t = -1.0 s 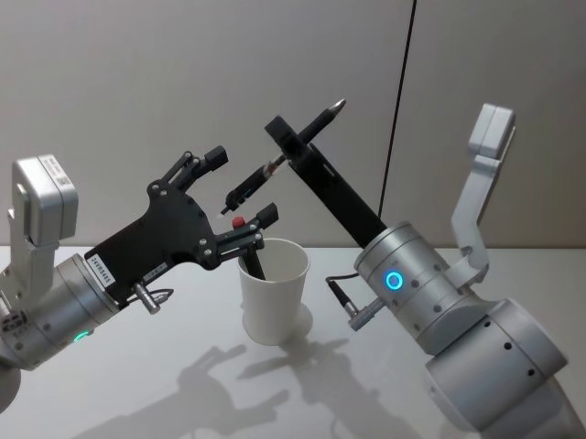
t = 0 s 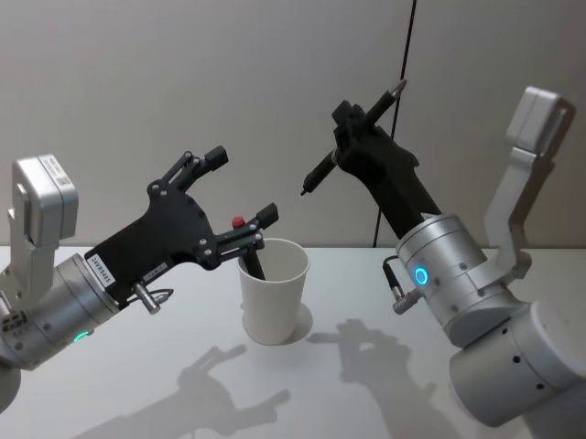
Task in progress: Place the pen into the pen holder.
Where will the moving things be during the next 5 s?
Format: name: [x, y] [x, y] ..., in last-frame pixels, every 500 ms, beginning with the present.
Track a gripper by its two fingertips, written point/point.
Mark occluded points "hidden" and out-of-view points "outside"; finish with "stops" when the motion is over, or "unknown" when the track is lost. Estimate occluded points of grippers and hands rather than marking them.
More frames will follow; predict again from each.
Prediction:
black pen with silver tip: [353, 138] [330, 157] [292, 185] [277, 201] [275, 209] [279, 225] [278, 258] stops
robot's left gripper: [224, 147]/[274, 203] [224, 147]/[274, 203] [224, 147]/[274, 203] [224, 147]/[274, 203] [224, 147]/[274, 203] [224, 147]/[274, 203] [224, 147]/[274, 203] [224, 147]/[274, 203] [224, 147]/[274, 203] [224, 147]/[274, 203] [216, 161]/[267, 212]
robot's right gripper: [346, 105]/[355, 107] [319, 128]/[328, 127] [279, 157]/[289, 155] [264, 175]/[274, 172] [262, 184]/[271, 181] [268, 195]/[277, 192] [262, 201]/[287, 195] [249, 205]/[300, 193] [265, 181]/[326, 167] [293, 162]/[358, 148] [309, 189]/[372, 174]

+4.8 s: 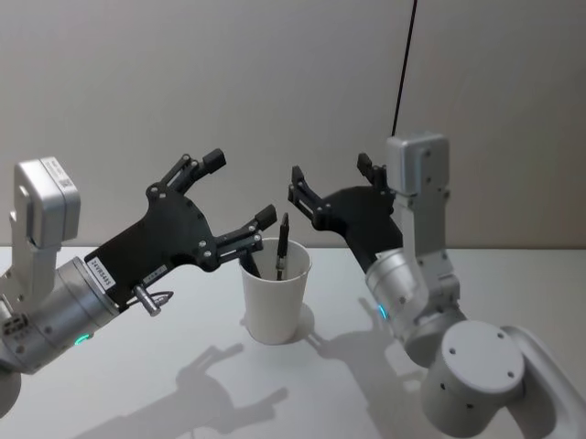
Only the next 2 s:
robot's left gripper: [221, 150]/[272, 205] [203, 182]/[256, 227] [175, 219]/[232, 256] [141, 253]/[202, 284] [132, 262]/[193, 291]
robot's right gripper: [298, 169]/[363, 155] [325, 219]/[387, 204] [351, 268]/[412, 252] [368, 300]/[427, 282] [368, 301]/[428, 282]

